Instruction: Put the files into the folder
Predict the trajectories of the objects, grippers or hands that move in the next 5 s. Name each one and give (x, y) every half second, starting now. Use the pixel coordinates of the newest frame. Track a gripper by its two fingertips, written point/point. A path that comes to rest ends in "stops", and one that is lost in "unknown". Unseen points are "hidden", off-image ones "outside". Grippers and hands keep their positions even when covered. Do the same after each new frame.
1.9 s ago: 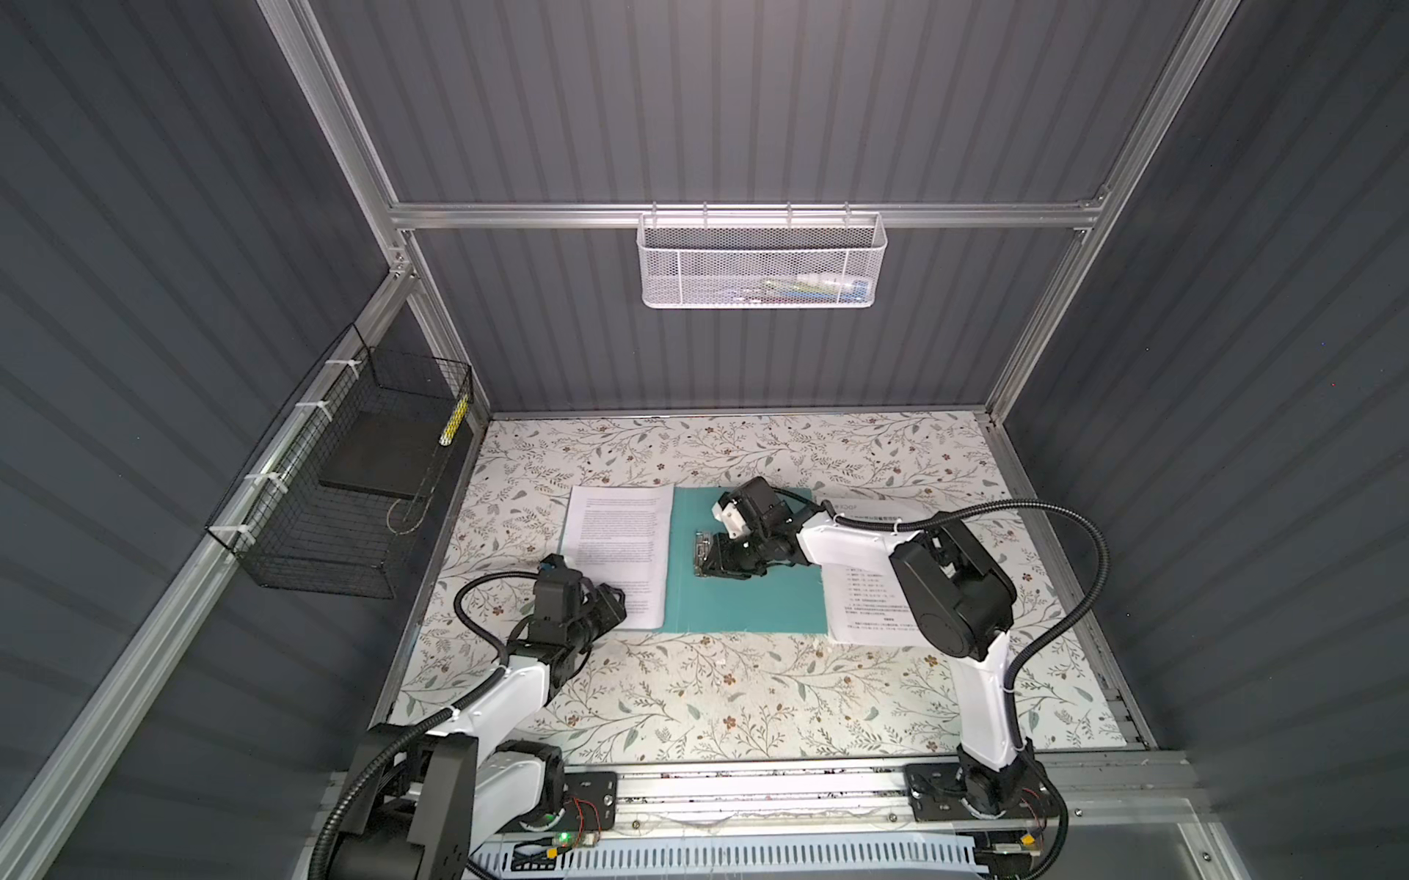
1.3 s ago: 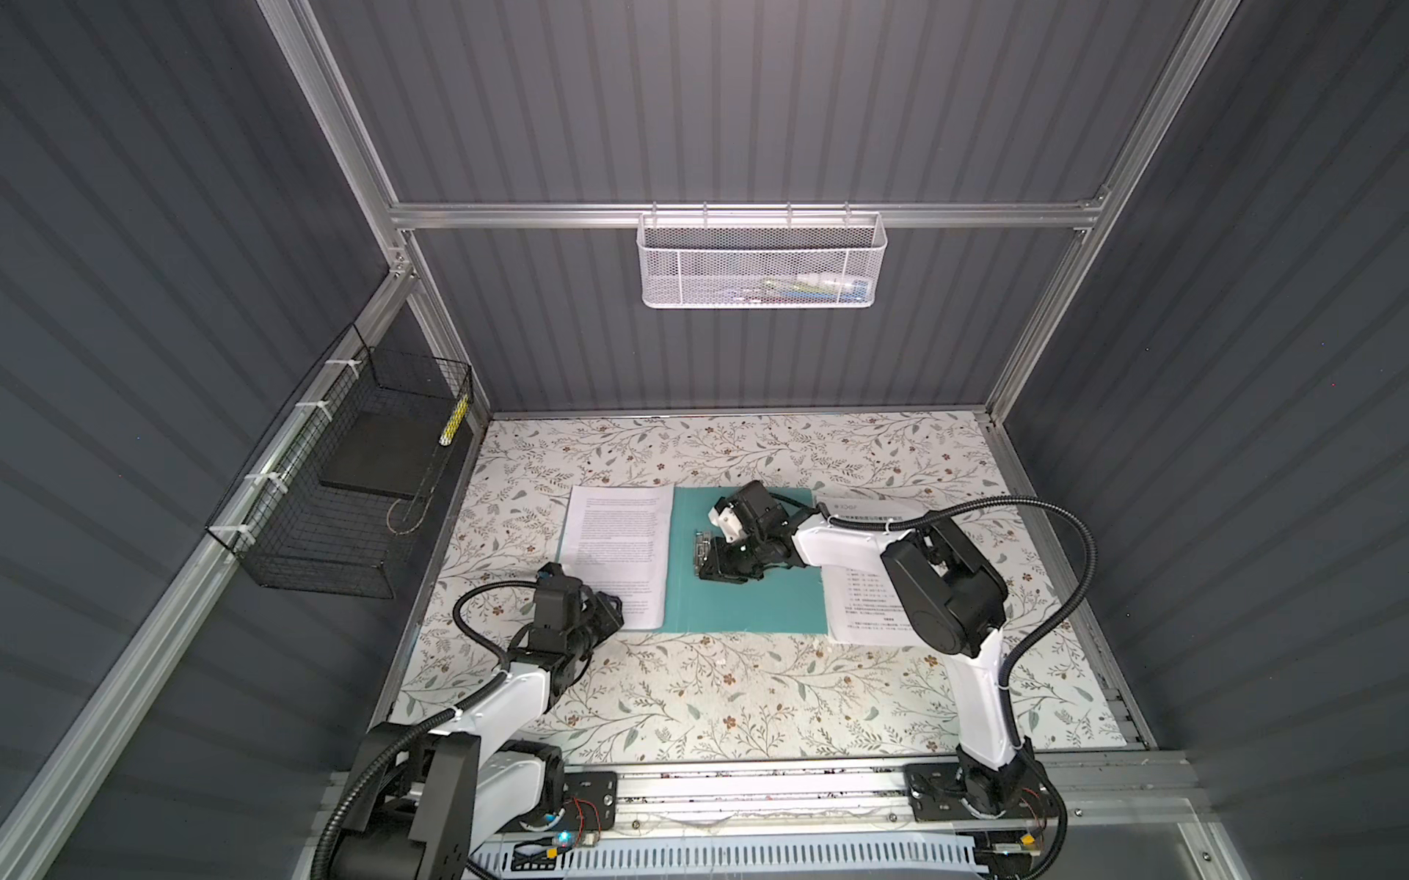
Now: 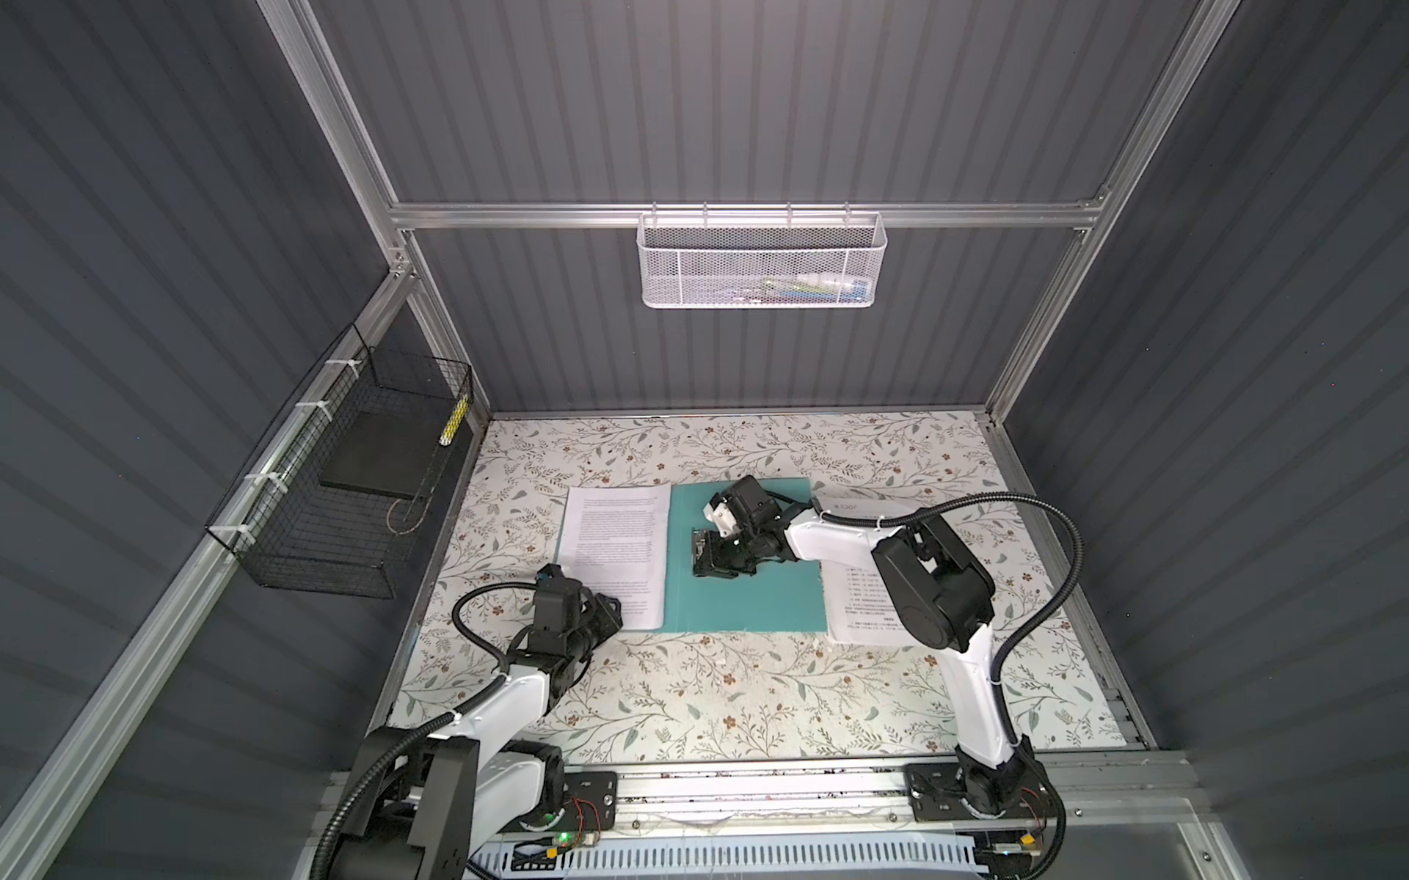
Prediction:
open teal folder: (689, 557) (688, 552) (688, 549) (693, 548) (708, 550) (715, 547) (721, 547) (726, 554) (732, 561) stops
white printed document with bold title: (885, 570) (885, 570) (885, 570) (888, 570) (900, 573) (908, 577) (912, 579) (918, 582) stops
robot's left gripper: (602, 614)/(617, 603) (601, 614)/(615, 603) (598, 612)/(612, 601) (598, 607)/(613, 596) (598, 604)/(613, 593) (600, 600)/(614, 589) (601, 599)/(615, 588) (599, 600)/(613, 589) (596, 603)/(610, 592) (578, 618)/(593, 604) (571, 598)/(598, 576)
robot's right gripper: (696, 569)/(697, 569) (697, 561)/(697, 561) (699, 562)/(699, 562) (702, 561)/(702, 561) (720, 560)/(720, 560) (727, 561)/(727, 561) (733, 559)/(734, 559) (736, 559)/(736, 559) (734, 544)/(743, 548) (756, 541)/(768, 545) (801, 547)/(822, 555)

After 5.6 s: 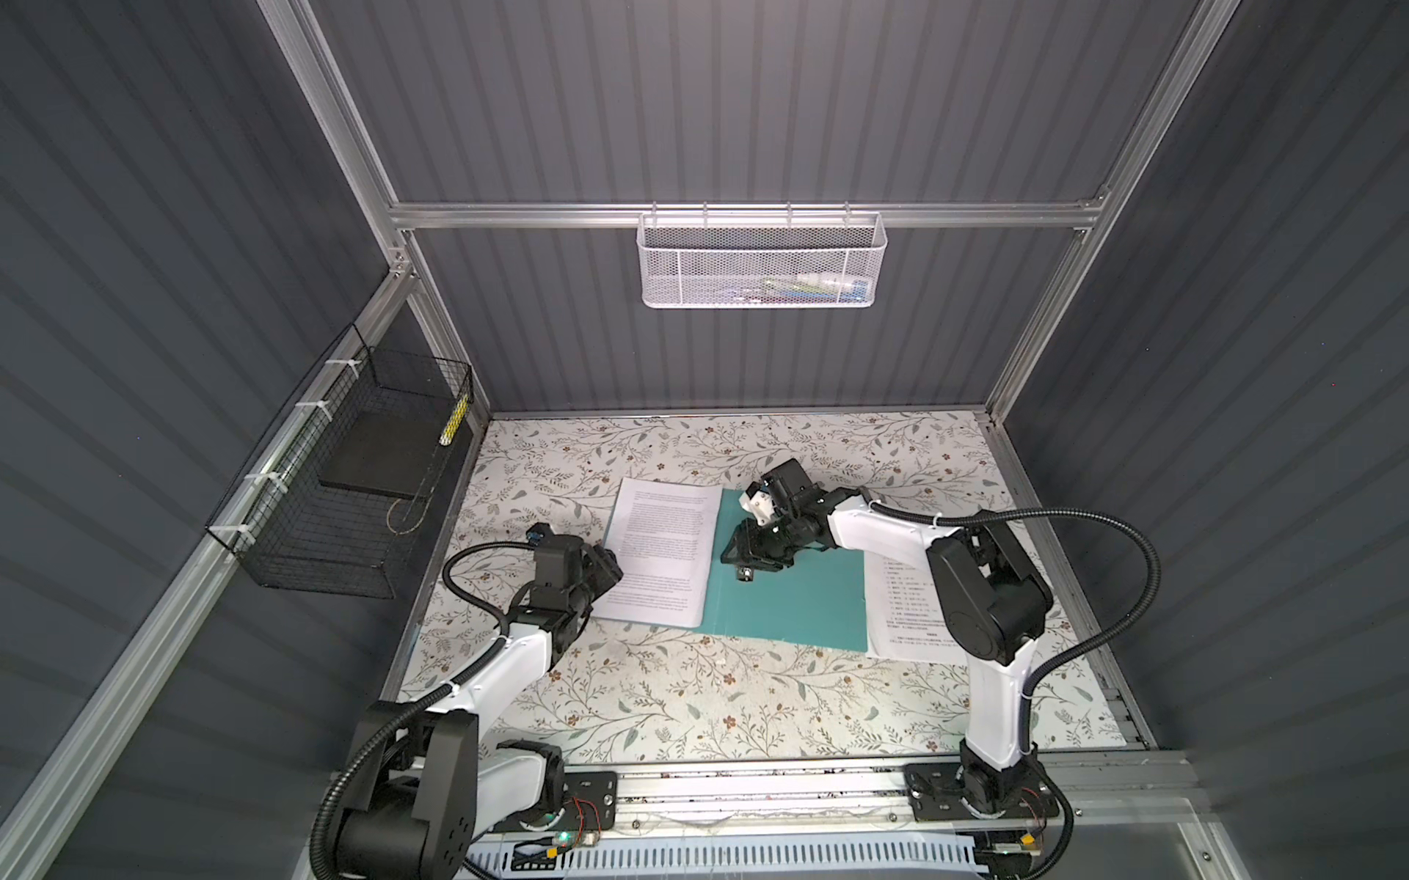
robot's left gripper: (584, 575)/(611, 554) (587, 573)/(613, 552) (589, 574)/(615, 553) (592, 574)/(618, 554) (594, 571)/(620, 551) (597, 573)/(623, 554) (596, 577)/(626, 555) (595, 578)/(625, 556) (603, 578)/(633, 558) (700, 527)/(733, 519) (784, 502)/(814, 499)
robot's right gripper: (722, 557)/(738, 561) (712, 523)/(728, 528) (731, 511)/(750, 516) (746, 534)/(767, 538) (716, 521)/(736, 524) (729, 526)/(751, 529) (728, 538)/(751, 541) (709, 527)/(731, 530) (728, 531)/(751, 534) (798, 540)/(822, 545) (852, 530)/(878, 535)

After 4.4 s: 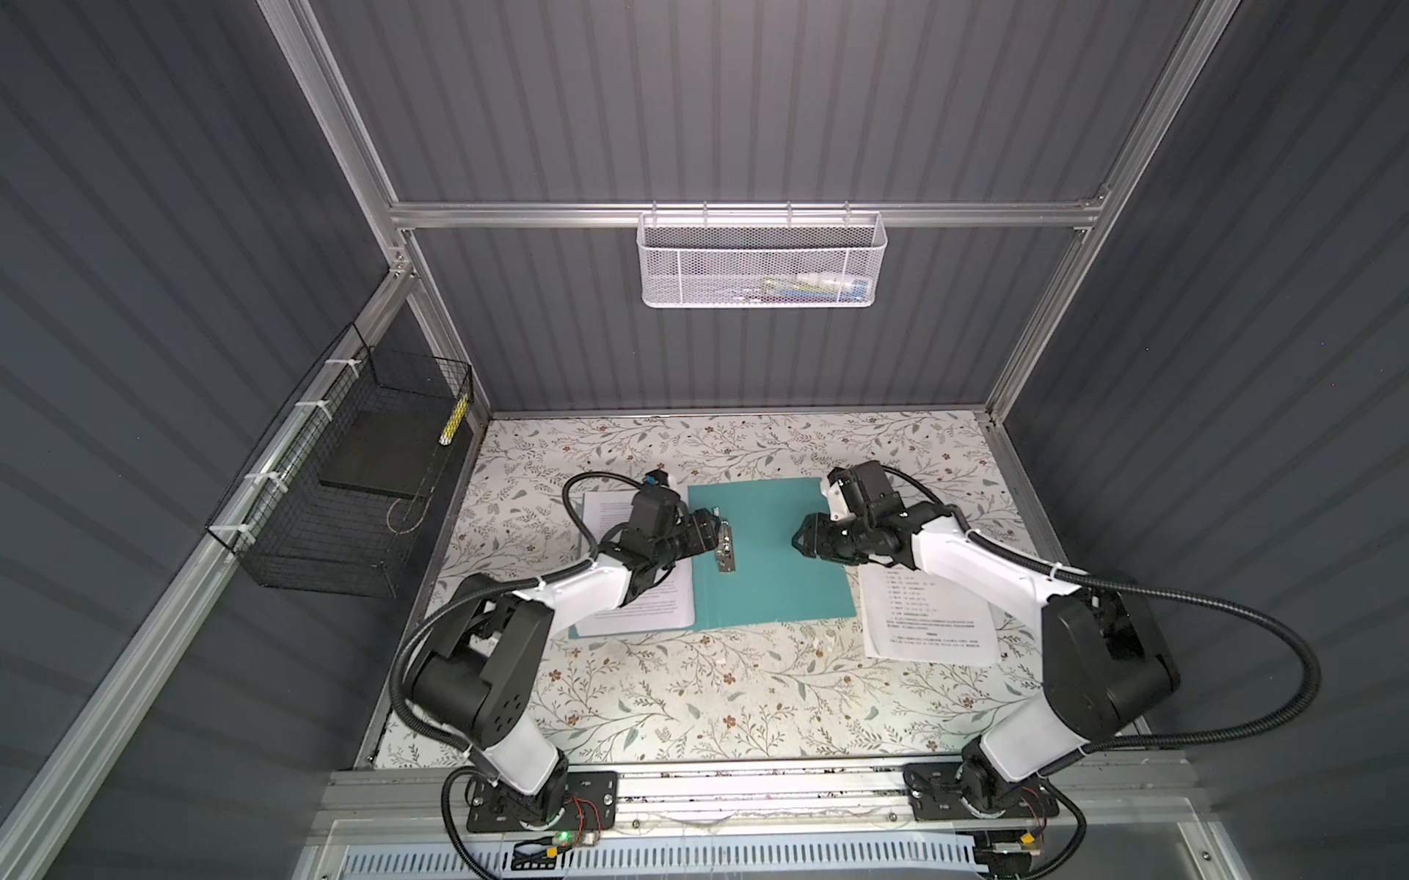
white printed document with bold title: (920, 585) (920, 585) (920, 585) (920, 585) (920, 585) (921, 586) (925, 590) (929, 594) (880, 576) (818, 538) (796, 539)
robot's left gripper: (686, 532)/(719, 522) (778, 503)/(809, 500) (809, 503)/(838, 500) (842, 506)/(866, 504) (855, 506)/(870, 504) (861, 510)/(872, 508) (867, 512)/(870, 512) (869, 514)/(869, 514) (856, 486)/(856, 486) (760, 437)/(760, 437) (755, 461)/(755, 461)
robot's right gripper: (793, 540)/(816, 544) (847, 523)/(873, 529) (871, 540)/(896, 547) (887, 533)/(912, 541) (886, 533)/(911, 542) (884, 536)/(909, 544) (883, 535)/(908, 543) (885, 534)/(910, 542) (885, 529)/(911, 539) (864, 520)/(889, 531) (851, 541)/(876, 553)

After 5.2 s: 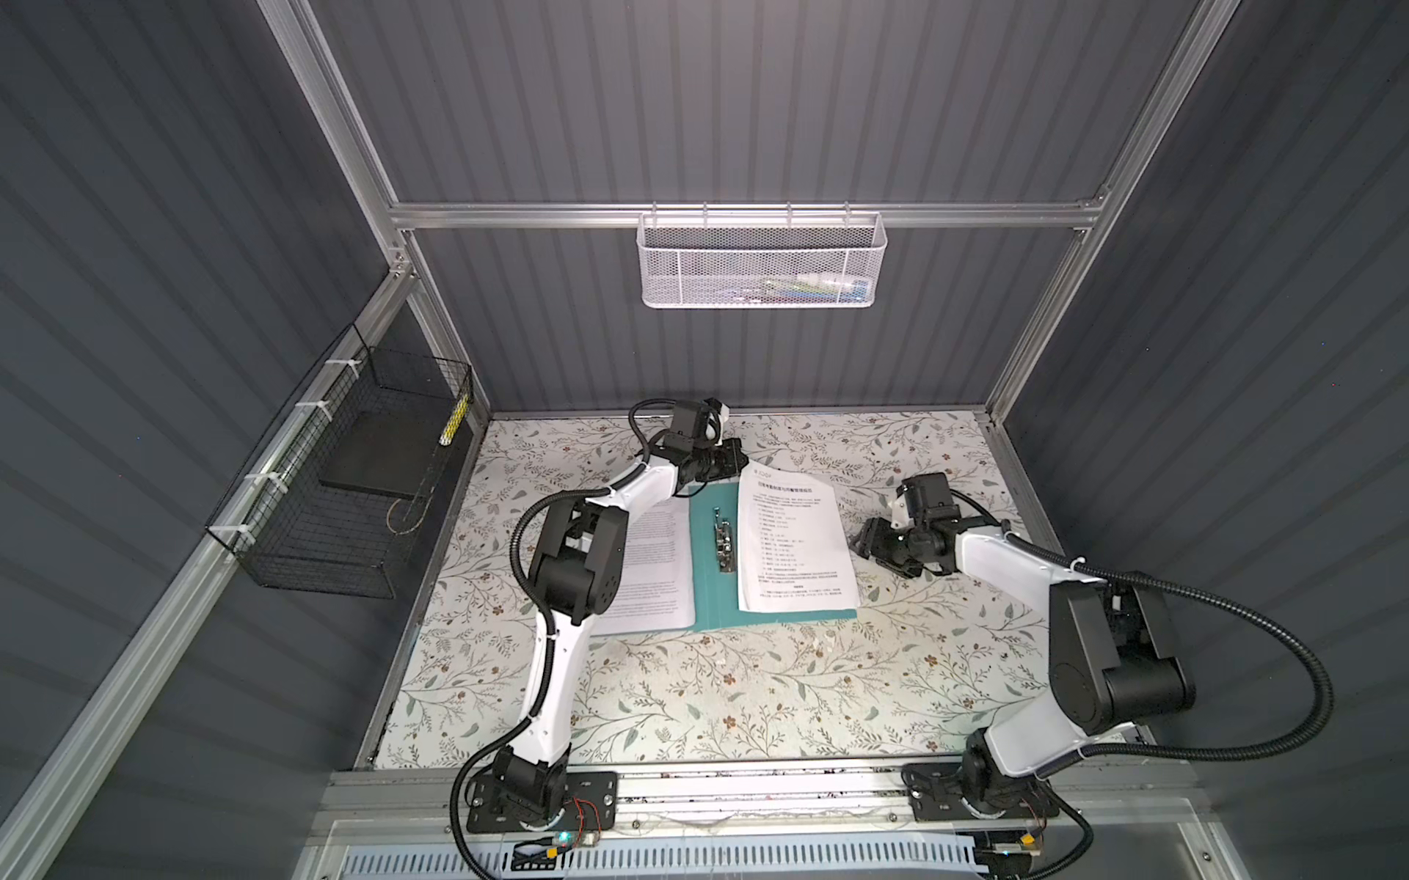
robot's left gripper: (749, 460)/(749, 460) (745, 475)/(746, 474) (741, 486)/(741, 486) (733, 489)/(733, 489) (724, 487)/(725, 487) (708, 484)/(736, 481) (701, 466)/(733, 463) (690, 484)/(725, 480) (642, 499)/(678, 493) (629, 545)/(658, 537) (669, 526)/(697, 518)
robot's right gripper: (852, 543)/(877, 555) (847, 550)/(872, 561) (839, 554)/(863, 565) (837, 553)/(862, 564) (837, 553)/(862, 563) (827, 551)/(851, 561) (817, 552)/(841, 561) (819, 553)/(844, 562) (819, 542)/(844, 550) (790, 484)/(813, 490) (753, 478)/(772, 482)

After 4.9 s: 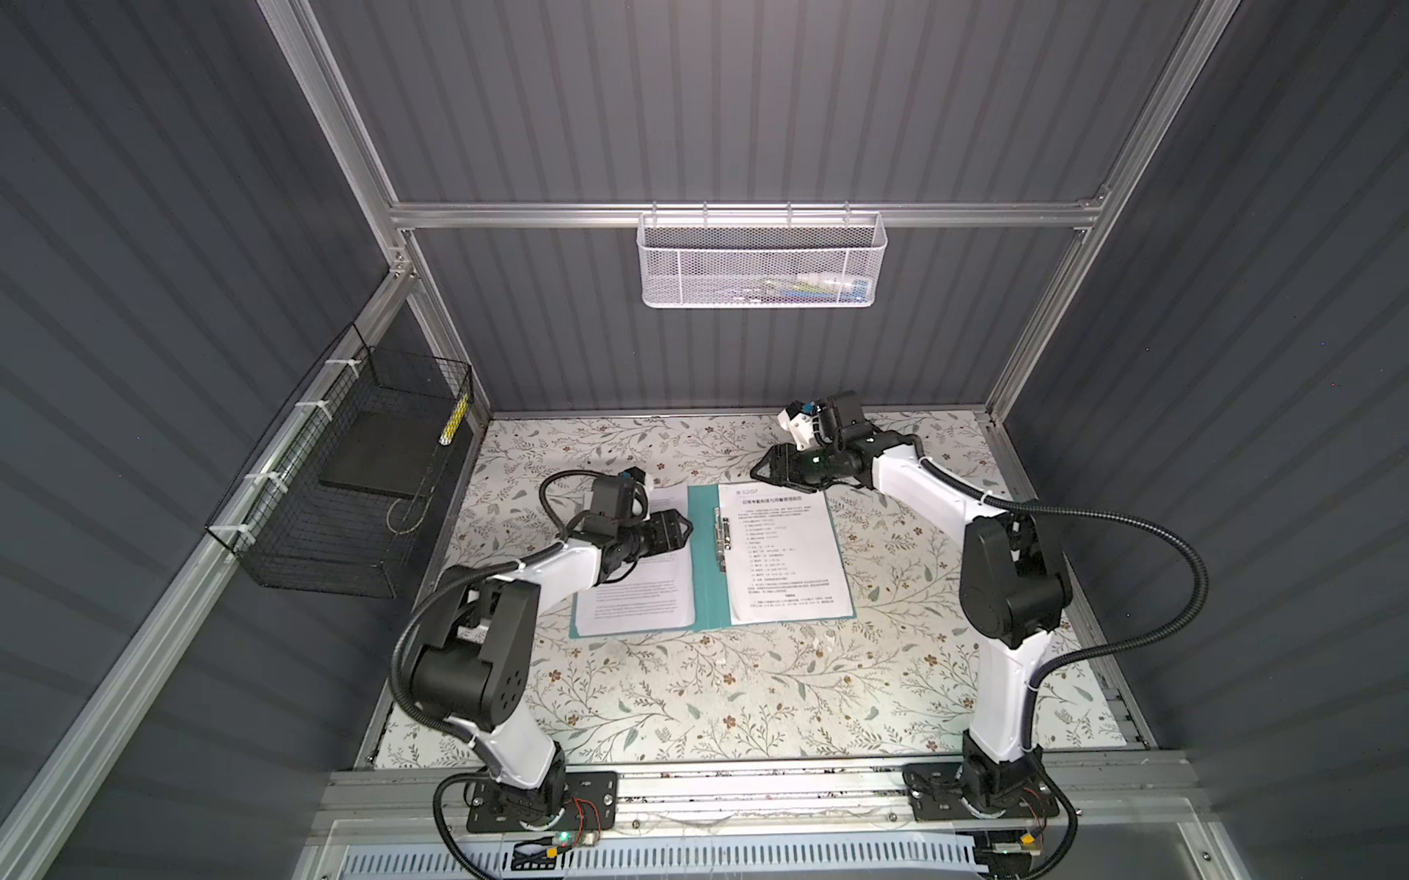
robot's left gripper: (661, 534)/(690, 526) (707, 509)/(728, 502) (717, 509)/(736, 503) (722, 511)/(739, 505) (726, 507)/(741, 502) (726, 508)/(740, 504) (731, 522)/(745, 519) (709, 501)/(726, 499) (662, 567)/(683, 563) (657, 601)/(676, 598) (658, 598)/(677, 594)
robot's right gripper: (752, 474)/(771, 478) (764, 482)/(783, 485) (765, 480)/(785, 484) (767, 479)/(787, 483) (768, 479)/(787, 483) (769, 482)/(788, 486) (769, 492)/(789, 496) (763, 521)/(779, 524) (745, 543)/(754, 551) (732, 539)/(739, 548) (717, 537)/(725, 546)

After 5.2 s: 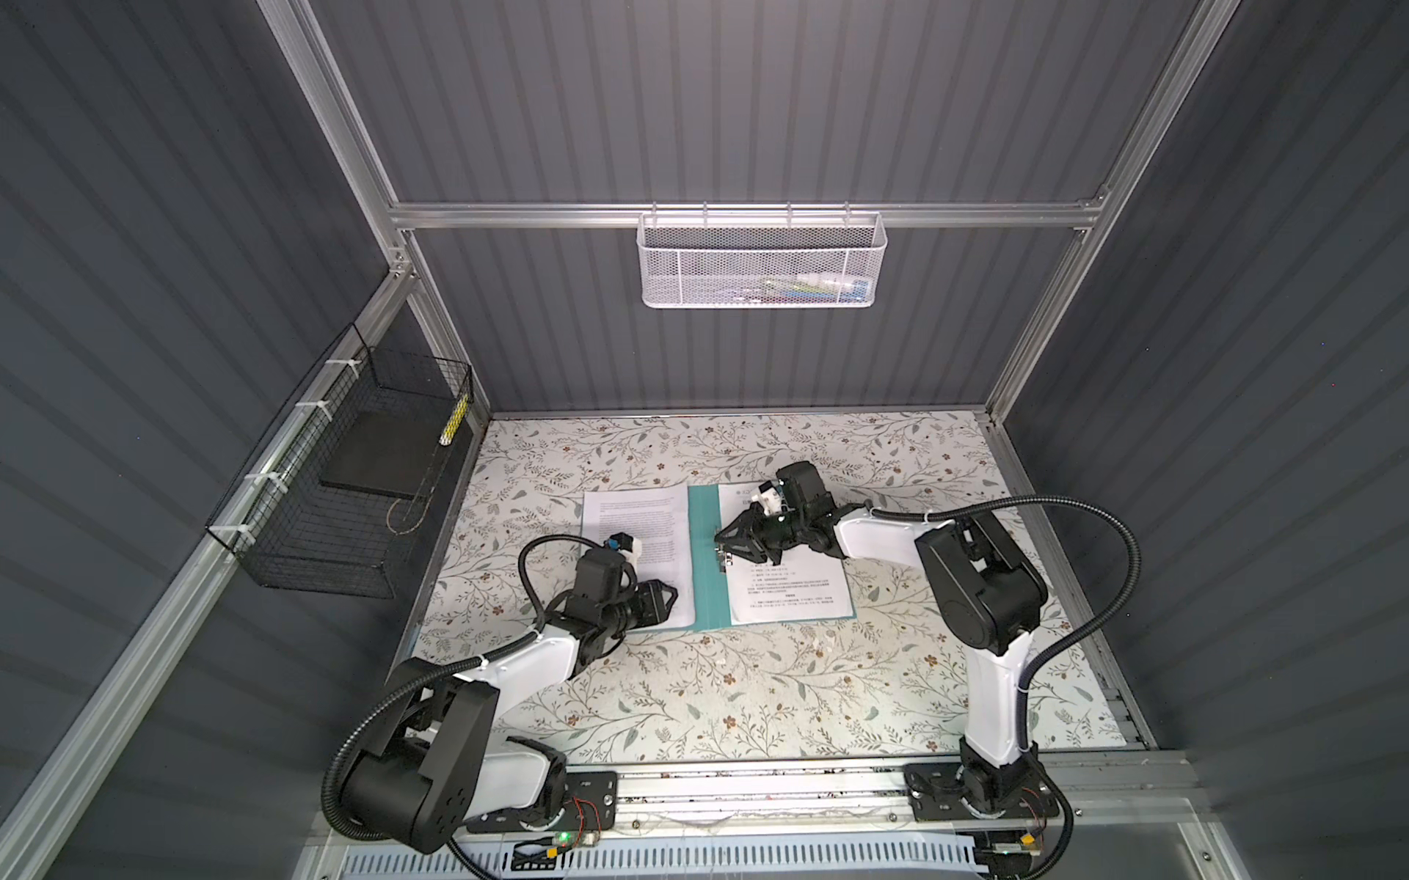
robot's right gripper: (716, 539)/(724, 547) (713, 541)/(719, 548) (713, 546)/(718, 551) (713, 549)/(716, 553) (714, 553)/(718, 556) (719, 554)/(723, 558) (720, 550)/(725, 554) (721, 549)/(723, 551) (728, 555)/(728, 555) (742, 557)/(742, 557) (752, 562)/(752, 562)

